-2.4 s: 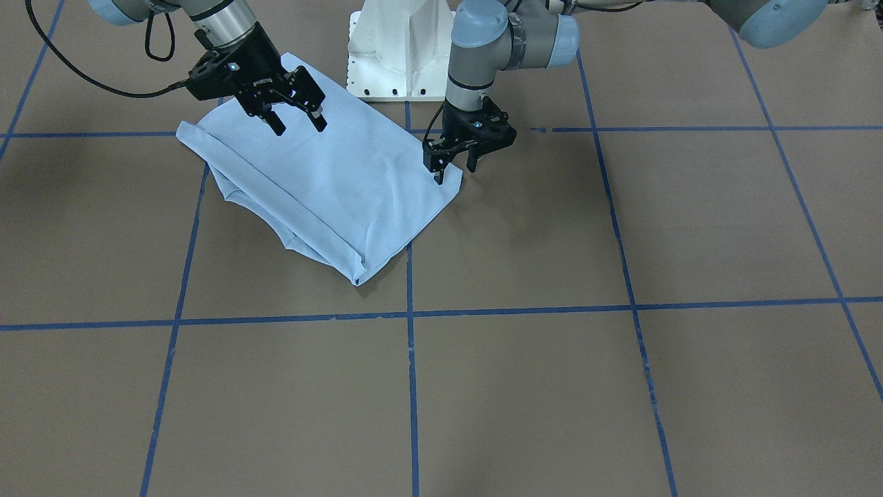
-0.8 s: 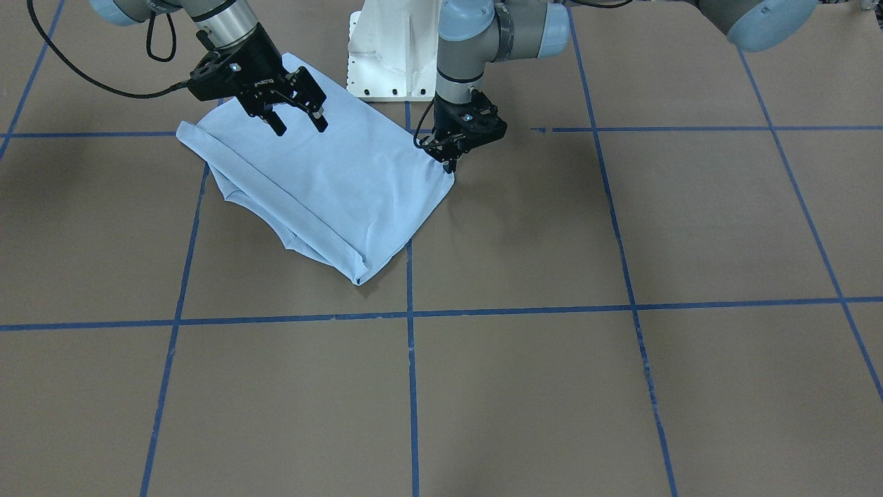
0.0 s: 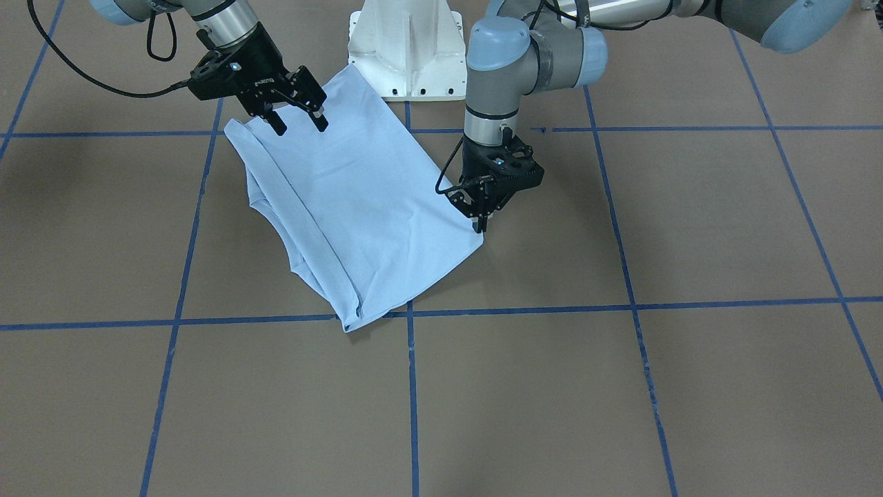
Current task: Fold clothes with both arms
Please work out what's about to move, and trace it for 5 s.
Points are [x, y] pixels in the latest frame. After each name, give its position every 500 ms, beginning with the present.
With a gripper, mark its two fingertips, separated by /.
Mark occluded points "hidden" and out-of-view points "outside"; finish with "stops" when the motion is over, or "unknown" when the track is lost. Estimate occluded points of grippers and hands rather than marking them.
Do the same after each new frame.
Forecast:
light blue garment: [352, 199] [369, 230] [387, 261] [404, 292] stops
robot's left gripper: [479, 229]/[478, 230] [499, 310]/[498, 310] [493, 381]/[492, 381] [497, 411]/[494, 411] [552, 426]/[498, 425] [563, 386]/[505, 378] [566, 323]/[506, 309] [567, 314]/[508, 299] stops
robot's right gripper: [324, 130]/[286, 134] [324, 131]/[286, 135] [324, 134]/[286, 137] [328, 140]/[290, 144] [345, 160]/[305, 161] [357, 184]/[311, 182] [365, 194]/[320, 194] [365, 170]/[321, 173] [355, 164]/[311, 166] stops

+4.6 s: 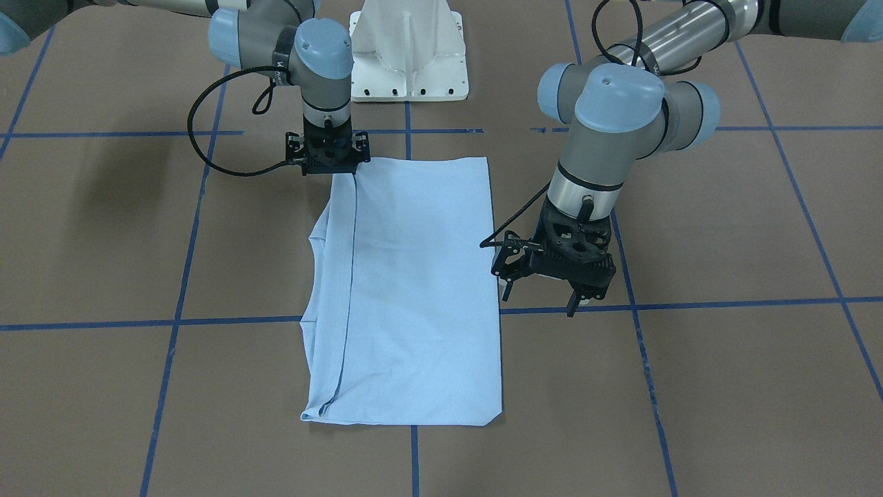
robot's right gripper: [351, 171]/[307, 172] [354, 170]/[309, 171] [343, 179]/[298, 179] [317, 194]/[270, 191] [330, 193]/[281, 192] [359, 207]/[311, 207] [356, 207]/[310, 206] [350, 206]/[305, 204] [338, 209]/[292, 206] [316, 204]/[269, 200] [307, 203]/[258, 198]

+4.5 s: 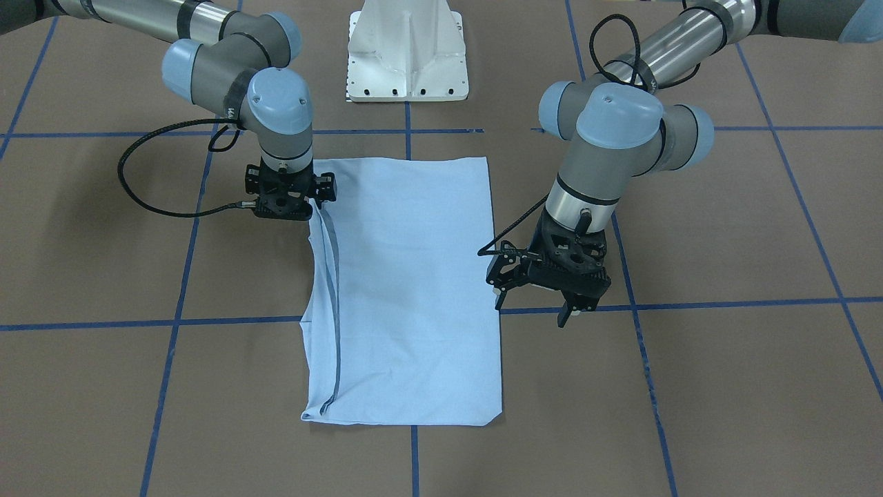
robot's left gripper: [557, 323]/[500, 307] [555, 316]/[499, 299] [545, 306]/[488, 288] [541, 299]/[485, 281] stops
robot's right gripper: [318, 205]/[271, 201] [306, 203]/[257, 198] [328, 214]/[277, 211] [341, 259]/[291, 257] [340, 284]/[290, 283] [326, 296]/[276, 294] [326, 297]/[276, 295] [327, 296]/[277, 294] [327, 295]/[277, 293] [320, 296]/[270, 293] [309, 300]/[259, 297]

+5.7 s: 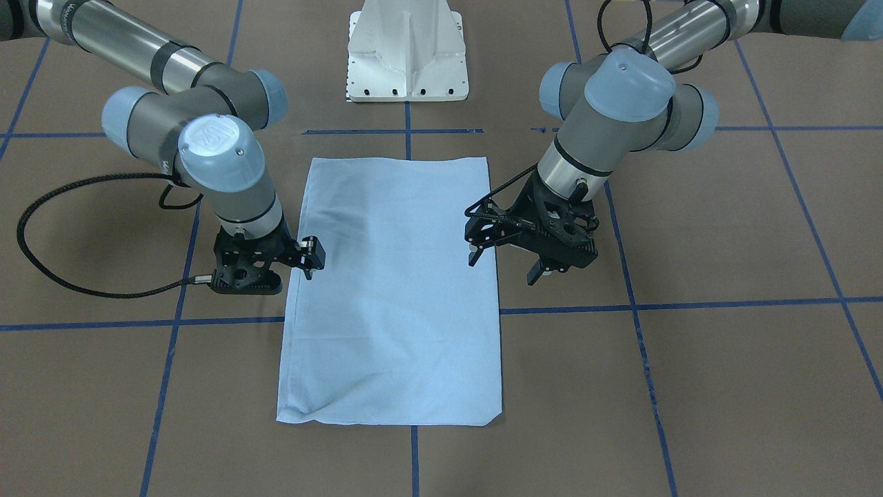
robot's left gripper: [527, 281]/[473, 263] [516, 246]/[467, 237] [487, 191]/[441, 191] [495, 178]/[452, 184] [504, 177]/[463, 185] [497, 164]/[457, 173] [494, 157]/[455, 165] [492, 155]/[454, 163] [492, 158]/[456, 166] stops
robot's right gripper: [308, 274]/[255, 273] [307, 230]/[254, 229] [298, 187]/[247, 186] [310, 174]/[261, 172] stops

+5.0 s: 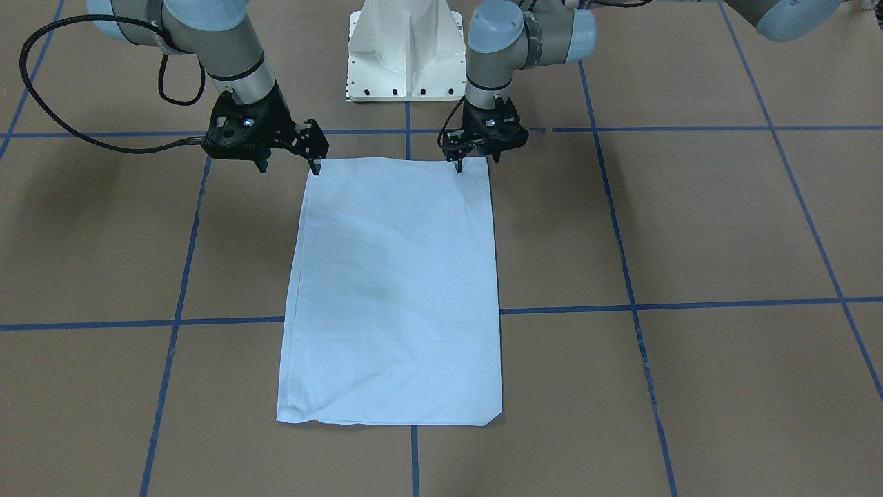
light blue garment: [395, 294] [395, 293] [396, 292] [396, 289] [396, 286] [396, 284] [396, 283] [396, 281] stops
robot's left gripper: [494, 162]/[459, 170] [485, 166]/[467, 170] [480, 166]/[470, 168] [472, 163]/[470, 163] [461, 149]/[458, 149] [457, 144]/[455, 144] stops
robot's right gripper: [316, 172]/[267, 170] [316, 172]/[268, 170] [315, 172]/[267, 170] [315, 171]/[267, 169] [344, 154]/[300, 146] [348, 160]/[312, 143] [350, 168]/[315, 149] [357, 172]/[322, 153] [355, 172]/[321, 153] [348, 171]/[327, 159] [341, 167]/[339, 166]

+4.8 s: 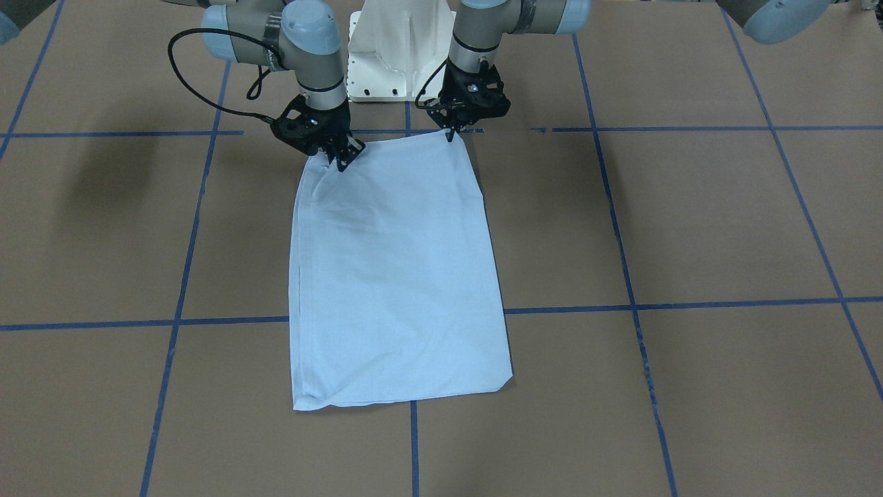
light blue garment: [395, 276] [395, 275] [400, 252] [406, 225] [410, 215] [410, 232] [410, 250] [411, 267] [413, 282] stops
robot's left gripper: [452, 140]/[450, 140] [450, 138]/[447, 139] [445, 126]/[443, 126] [456, 82]/[454, 82] [444, 85]/[442, 85] [453, 163]/[451, 163] [466, 220]/[463, 220] [466, 237]/[464, 237] [487, 316]/[484, 317] [541, 342]/[496, 353] [586, 349]/[533, 350]
robot's right gripper: [343, 169]/[335, 164] [342, 168]/[341, 167] [346, 156]/[344, 155] [354, 112]/[352, 111] [356, 121]/[354, 121] [359, 188]/[357, 187] [355, 230]/[353, 229] [363, 257]/[361, 256] [338, 307]/[335, 304] [322, 349]/[287, 325] [336, 333]/[290, 313]

